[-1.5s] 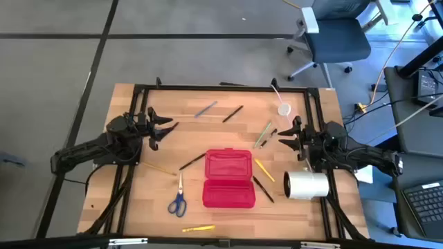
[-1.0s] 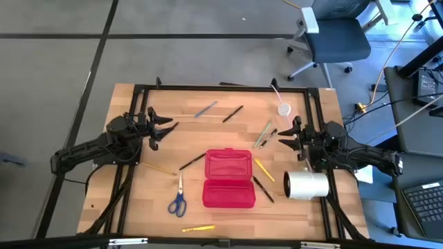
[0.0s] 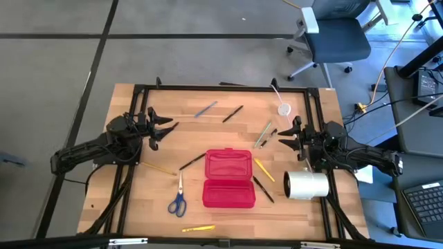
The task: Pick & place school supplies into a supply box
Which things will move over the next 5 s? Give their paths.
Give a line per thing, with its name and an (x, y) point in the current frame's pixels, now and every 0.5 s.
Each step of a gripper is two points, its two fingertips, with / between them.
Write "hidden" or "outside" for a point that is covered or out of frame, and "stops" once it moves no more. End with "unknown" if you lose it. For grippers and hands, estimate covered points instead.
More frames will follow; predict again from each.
robot's left gripper: (173, 120)/(174, 128) (173, 120)/(174, 128) (173, 120)/(174, 128) (173, 120)/(174, 128) (173, 120)/(174, 128) (173, 120)/(174, 128) (173, 120)/(174, 128) (173, 120)/(174, 128) (173, 119)/(173, 126) (174, 110)/(178, 116) (160, 126)/(166, 131)

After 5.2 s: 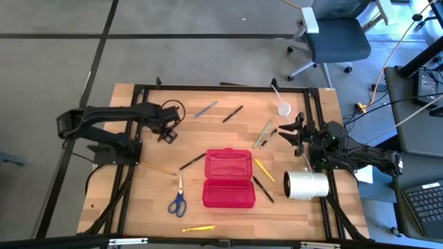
black pen: (168, 131) (168, 131) (168, 131) (172, 130) (177, 125) (218, 154) (228, 180) (229, 187) (229, 192) stops
robot's left gripper: (160, 130)/(165, 135) (162, 134)/(167, 138) (162, 135)/(166, 139) (165, 138)/(165, 138) (178, 130)/(179, 130) (221, 156)/(221, 157) (220, 185)/(220, 186) (221, 189)/(221, 190) (220, 195)/(220, 195) (219, 196)/(219, 196) (220, 191)/(221, 192)
robot's right gripper: (279, 133)/(279, 127) (279, 133)/(279, 127) (279, 133)/(279, 127) (280, 122)/(282, 117) stops

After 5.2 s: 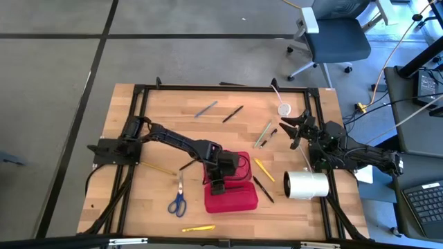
green pen: (262, 134) (262, 134) (262, 134) (262, 134) (262, 134) (262, 134) (262, 134) (262, 134) (262, 134) (263, 134) (258, 126)
robot's left gripper: (221, 189)/(221, 190) (224, 189)/(223, 191) (224, 192)/(224, 194) (220, 190)/(220, 193) (215, 166)/(215, 169) (210, 155)/(211, 158) (208, 145)/(209, 148) stops
robot's right gripper: (279, 123)/(281, 118) (279, 123)/(281, 118) (279, 123)/(281, 119) (279, 123)/(281, 119) (280, 121)/(282, 116) (286, 117)/(288, 112) (276, 121)/(279, 117) (270, 132)/(271, 127) (271, 139)/(271, 134) stops

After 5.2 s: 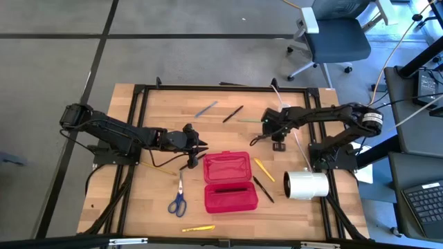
black and clear pen: (270, 136) (262, 145) (248, 164) (242, 178) (235, 188) (231, 192) stops
robot's right gripper: (272, 139)/(272, 137) (262, 148)/(262, 146) (252, 168)/(251, 166) (246, 181)/(246, 180) (244, 191)/(244, 189) (241, 195)/(241, 193) (235, 194)/(234, 192) (233, 200)/(233, 198) stops

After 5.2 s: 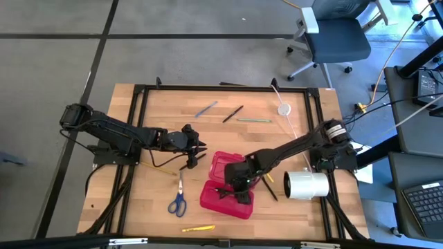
yellow pencil: (159, 168) (159, 168) (159, 168) (159, 168) (159, 168) (159, 168) (159, 168) (159, 168) (161, 167) (163, 166) (180, 164)
robot's left gripper: (206, 145)/(207, 148) (206, 150)/(206, 153) (206, 156)/(206, 159) (206, 154)/(206, 158) (187, 157)/(188, 160) (176, 166)/(175, 169) (174, 173)/(173, 176) (172, 174)/(172, 176) (173, 174)/(173, 174) (173, 173)/(173, 173) (182, 171)/(182, 172)
robot's right gripper: (235, 196)/(234, 190) (252, 189)/(251, 183) (263, 164)/(262, 158) (270, 150)/(268, 144) (270, 145)/(269, 139) stops

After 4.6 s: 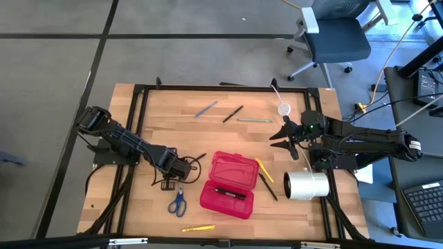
pink supply box: (230, 185) (230, 185) (230, 185) (230, 185) (230, 185) (230, 185) (230, 185) (231, 185) (232, 184) (234, 173) (233, 168)
black pen: (230, 192) (230, 192) (230, 192) (230, 192) (230, 192) (230, 192) (230, 192) (231, 192) (233, 190) (235, 178) (235, 174)
black and clear pen: (230, 194) (230, 194) (230, 194) (230, 194) (230, 194) (230, 194) (230, 194) (231, 194) (233, 191) (235, 180) (235, 175)
yellow pencil: (163, 165) (184, 164) (224, 157) (227, 176) (228, 191) (228, 191) (228, 191) (229, 190) (231, 188) (233, 176) (233, 172)
robot's left gripper: (173, 173)/(173, 173) (188, 170)/(188, 170) (230, 156)/(230, 156) (232, 160)/(232, 160) (229, 167)/(229, 167) (223, 179)/(223, 179) (221, 196)/(221, 196) (220, 203)/(220, 203) (223, 199)/(223, 199) (228, 184)/(228, 184) (227, 185)/(227, 185)
robot's right gripper: (270, 145)/(270, 139) (270, 145)/(270, 139) (271, 145)/(270, 139) (269, 146)/(269, 141) (266, 146)/(265, 141) (263, 146)/(262, 141) (262, 146)/(261, 141) (262, 146)/(261, 141) (260, 145)/(260, 139) stops

